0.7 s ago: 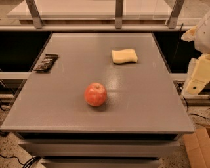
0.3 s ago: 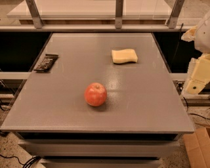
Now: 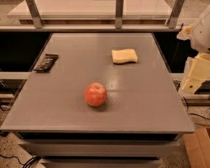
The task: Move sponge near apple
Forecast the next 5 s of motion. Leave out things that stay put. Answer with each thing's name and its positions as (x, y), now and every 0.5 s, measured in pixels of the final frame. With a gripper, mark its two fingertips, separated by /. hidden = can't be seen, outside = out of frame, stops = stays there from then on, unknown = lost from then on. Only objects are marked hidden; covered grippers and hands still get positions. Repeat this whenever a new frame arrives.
robot gripper: (184, 95)/(178, 38) (165, 84)/(154, 30) (152, 75)/(139, 27) (142, 68)/(128, 27) (132, 62)/(117, 27) (131, 64)/(117, 31) (130, 66)/(117, 35) (129, 68)/(117, 40) (127, 70)/(119, 49) (125, 70)/(122, 58) (125, 68)/(123, 61)

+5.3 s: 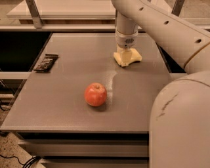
yellow sponge: (127, 57) (131, 56) (134, 59) (135, 63) (136, 67) (138, 73) (137, 79) (134, 84) (129, 89) (126, 91) (122, 93)
robot gripper: (124, 66)/(123, 60) (130, 65)/(127, 58) (132, 68)/(129, 61) (134, 73)/(131, 65) (135, 77)/(132, 69) (137, 85)/(133, 76) (136, 91)/(133, 81) (134, 96)/(131, 86) (130, 100)/(126, 91) (126, 103)/(123, 93) (122, 105)/(120, 95)

